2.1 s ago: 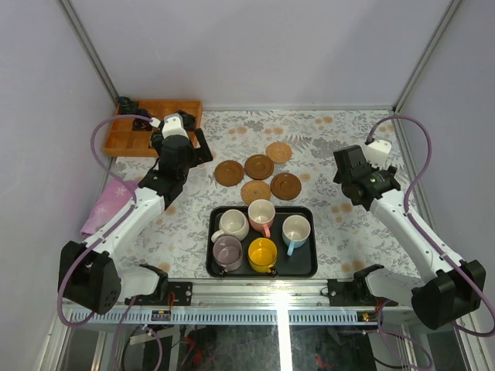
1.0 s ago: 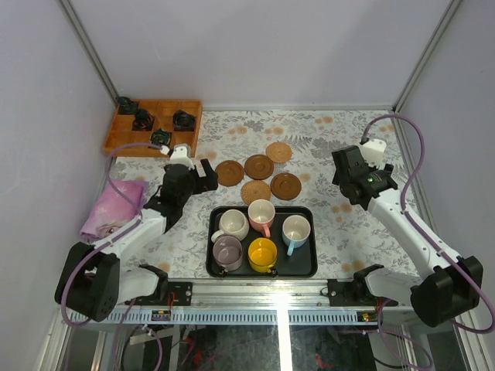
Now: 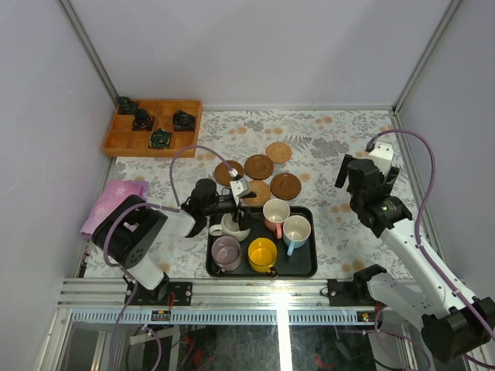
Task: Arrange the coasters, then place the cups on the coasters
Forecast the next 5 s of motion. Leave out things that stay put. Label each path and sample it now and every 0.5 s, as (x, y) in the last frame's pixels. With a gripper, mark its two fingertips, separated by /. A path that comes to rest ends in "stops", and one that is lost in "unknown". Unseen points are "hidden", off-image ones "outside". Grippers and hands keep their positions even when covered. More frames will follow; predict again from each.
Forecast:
robot's left gripper: (257, 195)/(266, 217) (252, 191)/(262, 214) (251, 182)/(263, 208) (213, 154)/(238, 172) (156, 163)/(185, 165) (147, 187)/(175, 183) (146, 209)/(173, 201) (144, 207)/(170, 198) stops
robot's right gripper: (348, 174)/(378, 182) (345, 174)/(374, 181) (340, 174)/(369, 179) (333, 168)/(361, 172) (327, 156)/(355, 159) (328, 157)/(357, 160) (329, 159)/(358, 162) (320, 168)/(347, 169) (313, 167)/(334, 167) (312, 165)/(333, 166) (310, 163)/(331, 164)

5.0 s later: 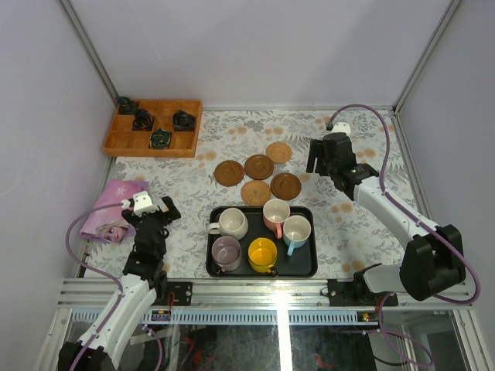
dark wooden coaster: (285, 186) (285, 186) (285, 186) (285, 186) (285, 186) (285, 186) (285, 186) (285, 186) (289, 186) (310, 181) (317, 179)
robot's right gripper: (310, 162)/(331, 164) (310, 162)/(330, 163) (310, 162)/(330, 163) (310, 162)/(330, 163) (309, 161)/(329, 162) (305, 163)/(323, 163) (301, 171)/(311, 170) (292, 181)/(293, 181) (288, 187)/(288, 187) (316, 179)/(316, 179) (316, 165)/(316, 165)

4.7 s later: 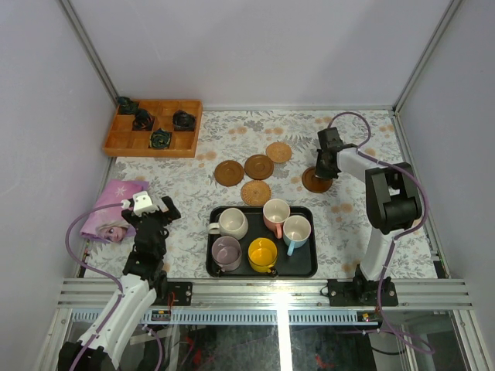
dark wooden coaster: (259, 166) (259, 166) (259, 166) (259, 166) (259, 166) (259, 166) (259, 166) (259, 166) (275, 168) (288, 169) (292, 170)
woven tan coaster: (255, 192) (255, 192) (255, 192) (255, 192) (265, 191) (274, 189) (274, 189) (274, 189) (278, 192) stops
robot's left gripper: (144, 207)/(170, 198) (144, 207)/(170, 198) (144, 207)/(170, 198) (144, 207)/(170, 198) (143, 208)/(169, 199) (152, 181)/(181, 175) (196, 160)/(222, 163) (233, 156)/(255, 163) (252, 161)/(272, 170) (265, 172)/(281, 183) (275, 184)/(285, 195)
robot's right gripper: (321, 179)/(321, 179) (307, 150)/(307, 150) (269, 169)/(269, 169) (259, 187)/(259, 187) (266, 192)/(266, 192) (281, 186)/(281, 186) (264, 149)/(264, 149) (260, 166)/(260, 166) (289, 168)/(289, 168) (300, 168)/(300, 168) (304, 169)/(304, 169)

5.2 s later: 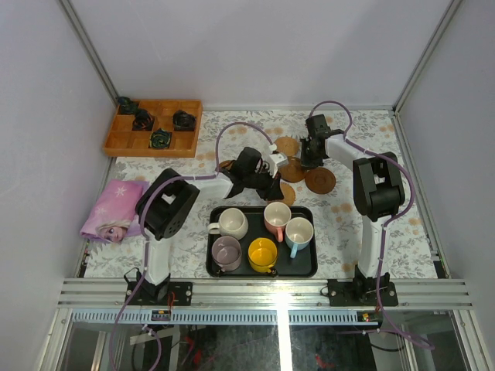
dark wooden coaster: (229, 173) (229, 173) (229, 173) (224, 172) (222, 172) (220, 172) (218, 172) stops
dark wooden coaster: (292, 170) (292, 170) (292, 170) (292, 169) (290, 170) (286, 172) (280, 172) stops
woven tan coaster: (280, 195) (280, 195) (280, 194) (253, 175) (252, 171) (249, 171) (248, 171) stops
woven tan coaster: (285, 147) (285, 147) (285, 147) (285, 147) hidden hidden (285, 147) (285, 147) (285, 147) (285, 147) (301, 149)
robot's left gripper: (282, 194)/(282, 195) (287, 190)/(288, 191) (285, 189)/(286, 189) (258, 170)/(259, 171) (255, 165)/(257, 166) (253, 165)/(255, 166) (252, 166)/(254, 166) (246, 161)/(250, 162) (241, 146)/(247, 147) (238, 151)/(244, 152) (237, 153)/(244, 154)
robot's right gripper: (304, 169)/(304, 169) (304, 169)/(304, 169) (304, 169)/(304, 169) (303, 170)/(303, 170) (287, 173)/(287, 173) (277, 172)/(277, 172) (268, 170)/(268, 170) (269, 158)/(269, 158) (294, 135)/(294, 135) (288, 142)/(288, 142) (303, 147)/(303, 147)

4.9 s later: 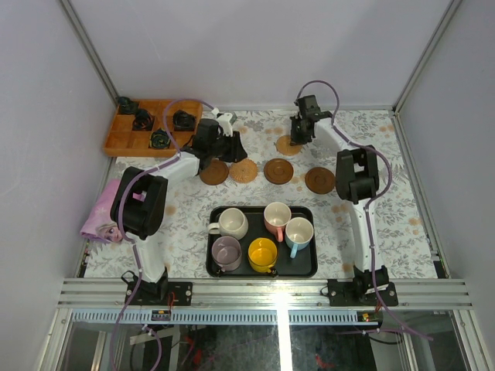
dark wooden coaster: (320, 180) (320, 180) (320, 181) (319, 181) (319, 181) (319, 182) (317, 175) (316, 171) stops
woven tan coaster: (288, 145) (334, 161) (345, 171) stops
robot's left gripper: (238, 152)/(244, 153) (237, 155)/(244, 156) (235, 155)/(242, 156) (225, 154)/(244, 157) (221, 161)/(235, 162) (222, 160)/(223, 160) (218, 160)/(220, 160) (217, 160)/(219, 160) (216, 160)/(218, 160) (215, 170)/(217, 170) (211, 169)/(214, 168)
robot's right gripper: (293, 145)/(293, 145) (343, 161)/(343, 161) (348, 172)/(348, 172) (339, 154)/(340, 154) (317, 171)/(317, 171) (318, 182)/(318, 182) (314, 173)/(314, 173) (312, 168)/(312, 168) (315, 166)/(315, 166) (332, 161)/(333, 161) (341, 167)/(341, 167)

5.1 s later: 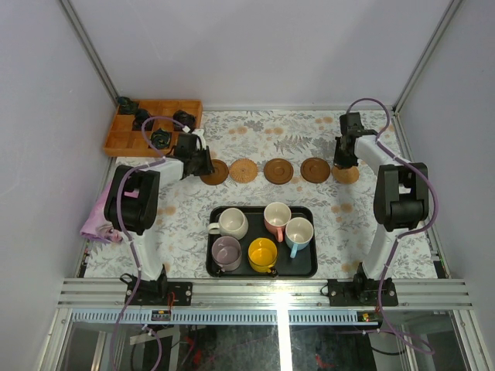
dark wooden coaster: (316, 170) (316, 170) (316, 170) (312, 171) (308, 172) (305, 170) (302, 170) (302, 170) (303, 170) stops
robot's left gripper: (209, 170)/(212, 169) (203, 168)/(206, 167) (203, 162)/(207, 161) (204, 153)/(208, 152) (205, 153)/(209, 152) (205, 154)/(209, 153) (204, 154)/(209, 153) (207, 153)/(212, 152) (211, 153)/(215, 153) (214, 156)/(218, 155) (225, 154)/(228, 154)
robot's right gripper: (340, 168)/(340, 168) (334, 168)/(334, 168) (322, 168)/(322, 168) (313, 169)/(313, 169) (304, 171)/(304, 171) (300, 168)/(300, 168) (299, 168)/(299, 168) (302, 168)/(302, 168) (307, 168)/(307, 168) (310, 169)/(310, 169) (304, 162)/(304, 162)

